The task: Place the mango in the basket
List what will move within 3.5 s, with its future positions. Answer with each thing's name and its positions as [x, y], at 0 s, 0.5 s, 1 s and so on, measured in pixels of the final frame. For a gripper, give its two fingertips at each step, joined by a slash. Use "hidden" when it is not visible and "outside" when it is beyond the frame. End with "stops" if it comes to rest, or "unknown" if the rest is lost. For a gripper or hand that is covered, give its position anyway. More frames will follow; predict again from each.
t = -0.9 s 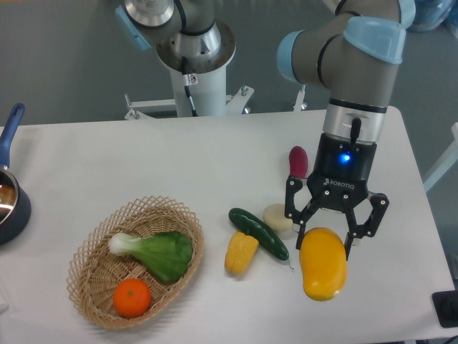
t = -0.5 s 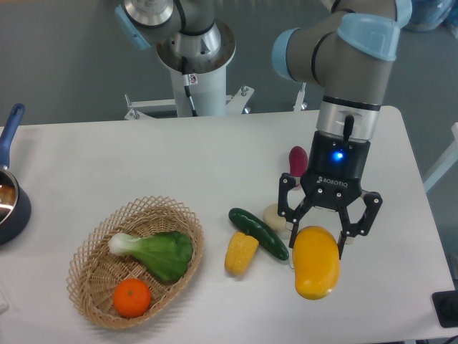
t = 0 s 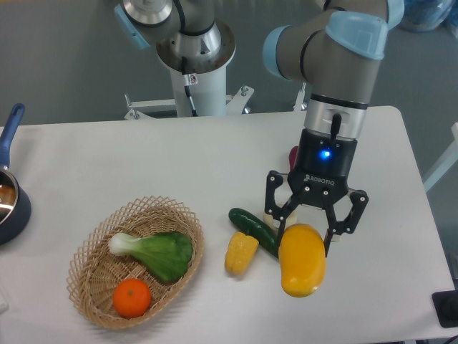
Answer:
yellow mango: [302, 259] [273, 262] [206, 265] [162, 248] [148, 245] [144, 253] [142, 261] [143, 261]
gripper: [318, 255]/[294, 250] [291, 255]/[268, 250] [225, 261]/[205, 257] [180, 246]/[165, 239] [180, 239]/[167, 231] [172, 248]/[158, 241] [172, 260]/[154, 251] [180, 261]/[144, 242]

